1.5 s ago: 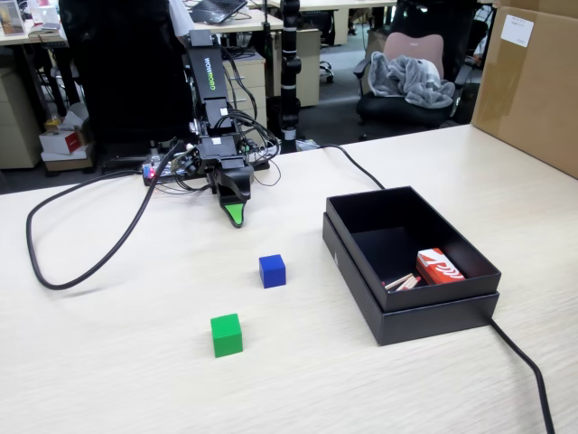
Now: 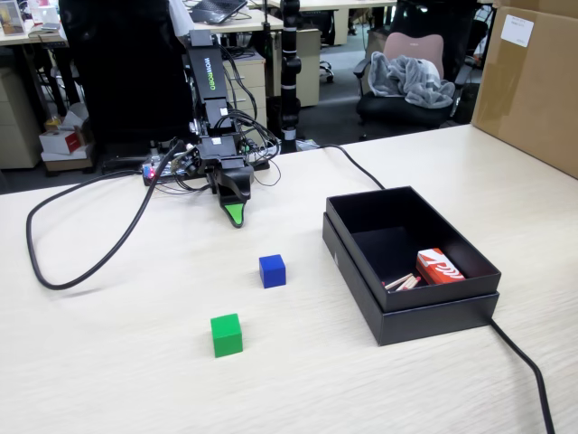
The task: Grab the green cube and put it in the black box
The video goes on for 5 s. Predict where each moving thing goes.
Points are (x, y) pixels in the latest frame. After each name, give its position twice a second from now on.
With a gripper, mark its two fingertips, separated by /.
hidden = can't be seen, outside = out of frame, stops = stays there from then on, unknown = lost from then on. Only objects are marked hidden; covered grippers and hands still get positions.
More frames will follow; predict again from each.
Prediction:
green cube: (227, 335) (227, 335) (227, 335) (227, 335) (227, 335) (227, 335) (227, 335) (227, 335) (226, 331) (227, 317) (293, 272)
black robot gripper: (238, 226)/(244, 201) (236, 218)/(242, 198) (233, 210)/(241, 196) (229, 215)/(237, 208) (217, 273)/(227, 276) (216, 309)/(225, 318) (217, 329)/(226, 342) (218, 334)/(227, 348) (218, 334)/(225, 348) (220, 322)/(227, 335) (287, 277)/(298, 283)

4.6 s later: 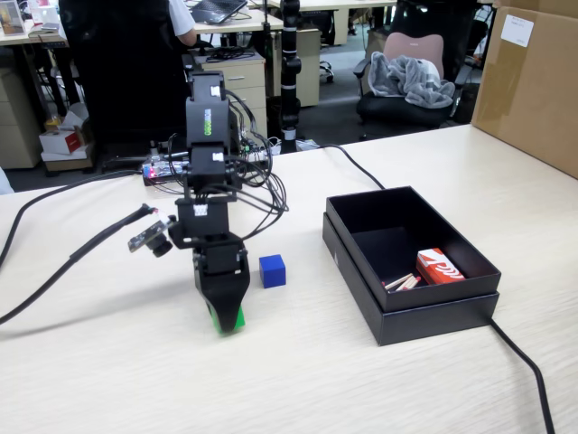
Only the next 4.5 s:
green cube: (228, 314) (310, 261) (375, 223) (375, 240) (377, 245) stops
black robot gripper: (220, 319)/(228, 332) (304, 266)/(316, 271) (370, 228)/(385, 226) (364, 240)/(394, 237) (342, 197)/(374, 176) (306, 180)/(327, 151) (268, 204)/(279, 182) (237, 223)/(240, 206) stops

